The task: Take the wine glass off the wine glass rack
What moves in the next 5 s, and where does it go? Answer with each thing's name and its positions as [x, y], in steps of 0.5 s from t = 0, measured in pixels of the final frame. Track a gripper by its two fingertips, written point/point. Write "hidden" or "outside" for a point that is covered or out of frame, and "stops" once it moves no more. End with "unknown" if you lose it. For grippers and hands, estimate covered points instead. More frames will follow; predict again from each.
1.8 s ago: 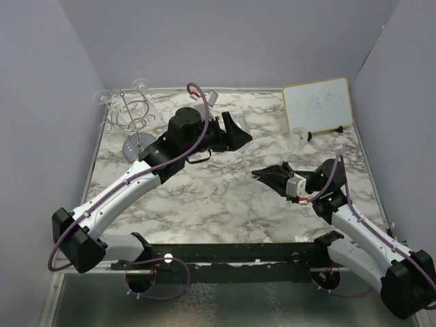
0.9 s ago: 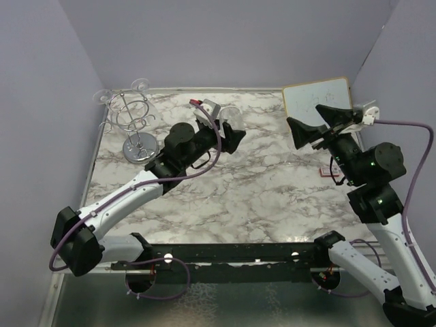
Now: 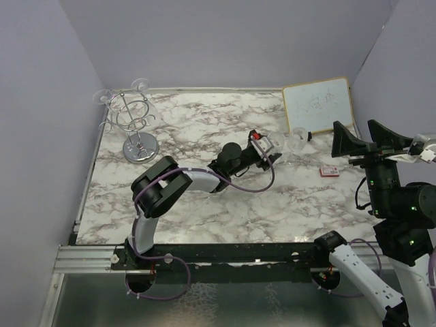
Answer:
robot's left gripper: [270, 137]/[281, 152] [271, 136]/[281, 150] [269, 137]/[280, 152] [262, 136]/[276, 154] [231, 129]/[250, 148] [177, 122]/[203, 134] [148, 96]/[178, 99] [138, 80]/[167, 77] [117, 74]/[135, 66] [125, 82]/[130, 77] [128, 82]/[132, 78]
robot's right gripper: [336, 120]/[369, 118] [332, 121]/[366, 119] [331, 120]/[365, 118] [331, 120]/[364, 118] [324, 122]/[357, 118] [309, 128]/[340, 120] [303, 130]/[333, 119] [298, 130]/[327, 119] [291, 130]/[320, 118] stops

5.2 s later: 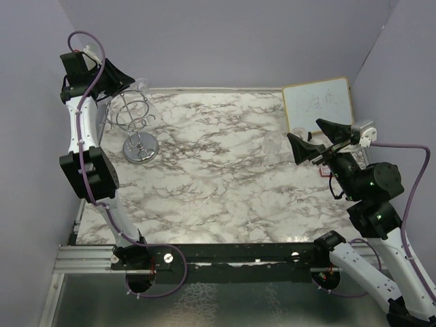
robot's left gripper: [128, 84]/[133, 79] [131, 86]/[134, 82] [133, 86]/[136, 83] [136, 85]/[138, 83] [134, 86]/[139, 81] [132, 85]/[138, 79] [134, 84]/[139, 80] [135, 84]/[138, 82] [136, 83]/[137, 82] [137, 81]/[137, 81] [136, 77]/[136, 76]

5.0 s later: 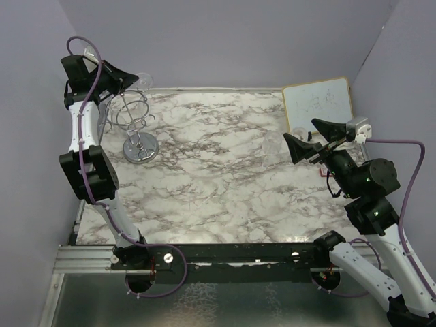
clear wine glass: [142, 102] [144, 94] [152, 83] [171, 77] [195, 90] [208, 113] hidden [194, 149] [206, 158] [211, 162] [211, 163]
robot's left gripper: [136, 77]/[136, 76] [134, 69]/[134, 68] [144, 60]/[145, 60] [165, 48]/[165, 48] [200, 67]/[201, 67] [223, 112]/[224, 112] [223, 145]/[224, 146] [225, 164]/[226, 164] [235, 183]/[235, 184] [236, 191]/[236, 192] [234, 193]/[234, 194]
robot's right gripper: [285, 132]/[311, 118] [284, 132]/[311, 118] [284, 132]/[311, 118] [284, 132]/[311, 118] [279, 131]/[305, 118] [270, 124]/[294, 114] [255, 123]/[276, 117] [237, 125]/[256, 119] [215, 145]/[227, 141] [205, 161]/[216, 159] [202, 168]/[213, 168]

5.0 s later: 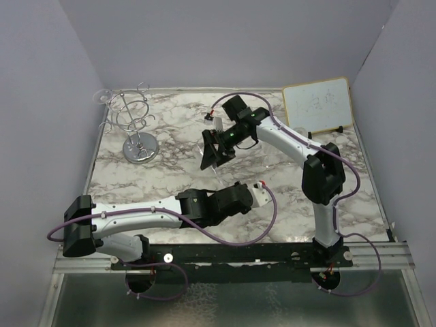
clear wine glass: [211, 163] [211, 163] [211, 163] [212, 162] [220, 145] [232, 138] [244, 132] [243, 137] [242, 140] stops
robot's left gripper: [234, 193]/[234, 194] [234, 194]/[234, 195] [234, 195]/[234, 196] [229, 182]/[238, 204] [193, 140]/[217, 160] [172, 137]/[200, 150] [159, 137]/[188, 146] stops
robot's right gripper: [202, 168]/[213, 168] [201, 164]/[209, 163] [202, 164]/[209, 164] [202, 164]/[210, 163] [208, 149]/[217, 145] [226, 142]/[237, 134] [237, 131]/[250, 122] [234, 136]/[246, 128] [235, 142]/[247, 134] stops

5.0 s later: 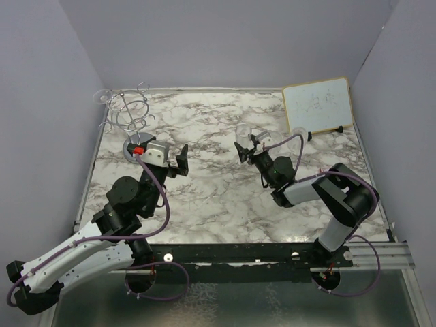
robot's left gripper: [158, 137]/[187, 145] [158, 137]/[187, 145] [157, 137]/[186, 145] [157, 138]/[186, 145] [166, 137]/[196, 146] [157, 77]/[190, 82] [84, 76]/[113, 66] [80, 99]/[100, 84] [94, 118]/[103, 101] [94, 113]/[98, 96] [94, 108]/[96, 94]
robot's right gripper: [236, 141]/[248, 134] [234, 143]/[249, 135] [234, 141]/[250, 132] [233, 127]/[252, 118] [240, 124]/[262, 112] [249, 141]/[269, 124] [249, 147]/[267, 128] [249, 152]/[267, 132] [248, 155]/[265, 135] stops

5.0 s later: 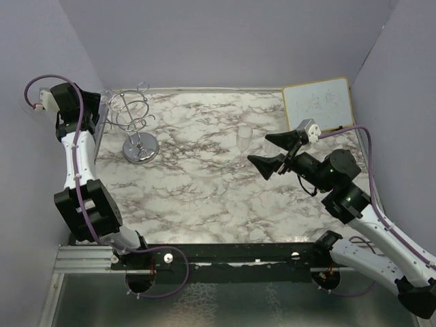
clear wine glass: [112, 114] [112, 114] [112, 114] [111, 114] [110, 114] [108, 114] [106, 114] [104, 111] [102, 105] [100, 97] [98, 88]
robot's left gripper: [94, 108]/[96, 94] [95, 107]/[97, 96] [98, 104]/[99, 94] [98, 103]/[99, 97] [98, 101]/[99, 99] [97, 98]/[97, 96] [97, 100]/[97, 99] [93, 95]/[93, 94] [91, 87]/[91, 86] [91, 82]/[91, 81] [88, 72]/[88, 71]

